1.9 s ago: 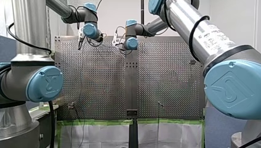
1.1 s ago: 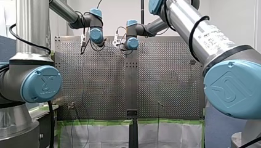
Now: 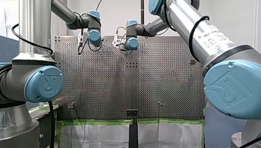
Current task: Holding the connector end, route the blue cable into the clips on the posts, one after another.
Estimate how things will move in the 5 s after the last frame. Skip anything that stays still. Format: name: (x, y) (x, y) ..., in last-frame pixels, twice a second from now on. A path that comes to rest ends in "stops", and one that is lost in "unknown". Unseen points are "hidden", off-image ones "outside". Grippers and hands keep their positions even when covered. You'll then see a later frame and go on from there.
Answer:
blue cable: (81, 97) (81, 98) (81, 99) (81, 98) (82, 99) (81, 99) (81, 100) (85, 100) (84, 100) (78, 94) (80, 85)
robot's left gripper: (99, 42) (99, 44) (100, 44) (100, 43) (100, 44) (100, 43) (101, 43) (105, 48) (107, 55) (110, 63) (112, 66)
robot's right gripper: (123, 47) (123, 47) (123, 47) (122, 47) (122, 47) (122, 48) (123, 49) (123, 56) (126, 61) (129, 68) (133, 75)

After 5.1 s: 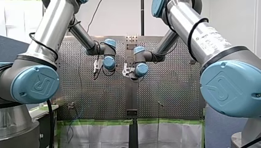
blue cable: (81, 84) (77, 75) (77, 66) (78, 57) (81, 49) (83, 45) (85, 43) (87, 42) (89, 41) (91, 42) (93, 43)
robot's left gripper: (113, 68) (115, 74) (116, 78) (118, 88) (118, 98) (119, 107) (122, 107) (125, 112) (128, 115) (138, 111) (146, 110)
robot's right gripper: (133, 77) (135, 87) (138, 95) (140, 102) (144, 107) (149, 113) (154, 117) (158, 118) (162, 119) (167, 116) (175, 115)

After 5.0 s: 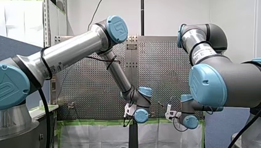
robot's left gripper: (146, 110) (149, 113) (151, 110) (152, 114) (154, 112) (154, 112) (157, 115) (159, 114) (159, 111) (158, 109) (158, 108)
robot's right gripper: (175, 115) (178, 114) (178, 113) (180, 113) (180, 112) (184, 114) (185, 113) (185, 113) (185, 107) (184, 105) (182, 104)

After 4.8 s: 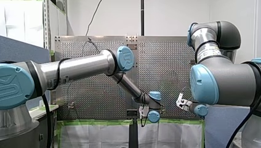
robot's left gripper: (158, 108) (158, 108) (157, 106) (156, 105) (156, 106) (156, 106) (154, 105) (154, 104) (159, 106) (159, 108) (157, 106)
robot's right gripper: (183, 104) (182, 103) (180, 102) (179, 102) (179, 101) (179, 101) (180, 100) (180, 99) (180, 100) stops

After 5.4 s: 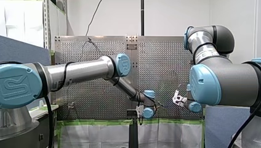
robot's left gripper: (155, 106) (154, 102) (154, 102) (153, 102) (152, 102) (153, 104) (153, 103) (155, 103) (156, 95) (149, 105) (149, 115)

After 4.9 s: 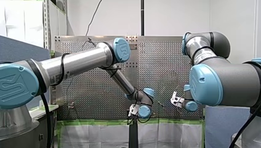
robot's left gripper: (149, 114) (149, 114) (154, 111) (158, 110) (158, 108) (160, 109) (162, 109) (161, 108) (161, 108) stops

